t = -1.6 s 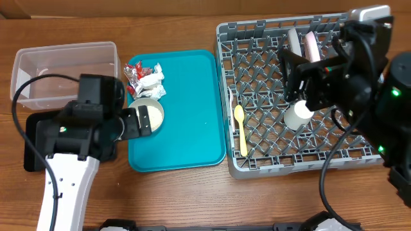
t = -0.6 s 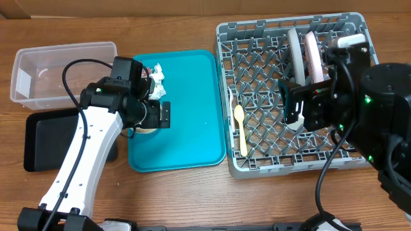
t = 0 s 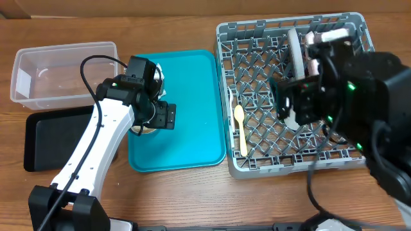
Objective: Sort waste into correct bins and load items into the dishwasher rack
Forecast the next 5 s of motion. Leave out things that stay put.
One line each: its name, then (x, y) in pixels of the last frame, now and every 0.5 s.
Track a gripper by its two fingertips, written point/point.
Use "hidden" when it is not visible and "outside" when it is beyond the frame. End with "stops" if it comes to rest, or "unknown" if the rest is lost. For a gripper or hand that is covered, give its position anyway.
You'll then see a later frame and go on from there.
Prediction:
white bowl: (146, 116) (146, 116) (146, 116) (146, 116) (145, 117) (120, 123) (95, 129) (83, 132) (76, 130) (75, 126) (79, 124)
white rice: (148, 118) (148, 118) (148, 118) (147, 119) (146, 119) (119, 128) (92, 136) (82, 146) (80, 151) stops
robot's left gripper: (143, 121)/(172, 121) (142, 121)/(173, 122) (146, 120)/(173, 121) (161, 120)/(172, 119) (162, 118)/(162, 118) (154, 114)/(154, 114) (91, 113)/(91, 113) (96, 127)/(96, 127) (77, 126)/(77, 126) stops
robot's right gripper: (272, 82)/(318, 70) (345, 131)/(401, 123) (329, 138)/(382, 130) (329, 144)/(382, 136) stops

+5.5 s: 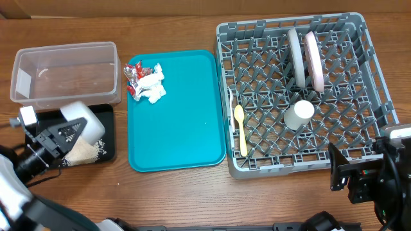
white bowl: (83, 122) (103, 60) (188, 26) (247, 41) (251, 47) (255, 54) (253, 60) (250, 66) (247, 70) (241, 71) (238, 72)
robot's left gripper: (85, 119)/(85, 119) (91, 68)/(91, 68) (216, 20)/(216, 20) (254, 47)/(254, 47) (268, 36)/(268, 36) (257, 49)/(257, 49) (252, 54)/(252, 54) (254, 63)/(254, 63) (249, 67)/(249, 67) (227, 68)/(232, 60) (220, 72)/(224, 61)

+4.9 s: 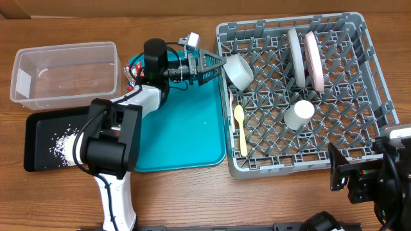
crumpled white napkin: hidden hidden (152, 85) hidden (150, 77) (128, 76) (107, 75) (94, 74) stops
silver and red foil wrapper: (134, 79) hidden hidden (134, 79) hidden hidden hidden hidden hidden (136, 85) (123, 67)
robot's left gripper: (221, 72)/(226, 61) (213, 71)/(220, 55) (146, 84)/(176, 77) (145, 93)/(162, 90) (156, 77)/(156, 77) (88, 69)/(102, 62) (131, 61)/(154, 61) (135, 81)/(154, 84) (139, 84)/(140, 84) (152, 81)/(153, 81) (124, 57)/(124, 57)

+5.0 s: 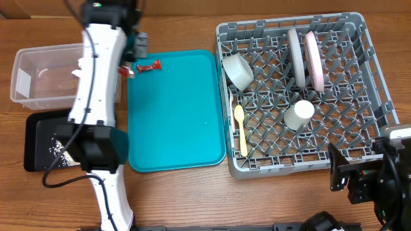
silver and red foil wrapper: (125, 67) (90, 77) (60, 87) (60, 87) (60, 87) (60, 87) (60, 87) hidden hidden hidden hidden
small red candy wrapper: (148, 67) (148, 67) (148, 67) (148, 67) (148, 75) (141, 80) (98, 54) (73, 95) hidden hidden hidden
robot's left gripper: (130, 58)/(130, 58) (86, 59)/(96, 55) (144, 48)/(162, 47) (148, 62)/(164, 59) (156, 68)/(156, 67) (153, 76)/(153, 76) (98, 41)/(98, 40) (75, 52)/(101, 42) (87, 66)/(134, 63) stops
robot's right gripper: (329, 145)/(381, 137) (329, 145)/(381, 137) (329, 145)/(382, 137) (329, 145)/(381, 137) (329, 145)/(381, 137) (329, 145)/(382, 137) (329, 145)/(381, 137) (329, 145)/(382, 137) (329, 145)/(382, 137) (330, 145)/(382, 137) (329, 119)/(376, 119)

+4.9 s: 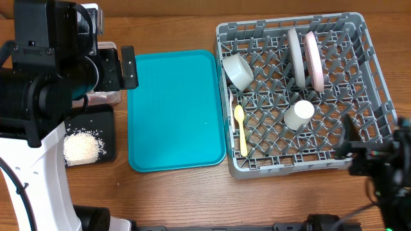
robot's left gripper: (89, 66)/(135, 63) (89, 66)/(136, 63) (89, 66)/(136, 63) (89, 66)/(136, 63) (79, 35)/(130, 39) (90, 120)/(134, 125) (99, 132)/(136, 132) (99, 137)/(135, 136) stops
robot's right gripper: (340, 116)/(391, 118) (291, 138)/(326, 129) (288, 134)/(321, 125) stops

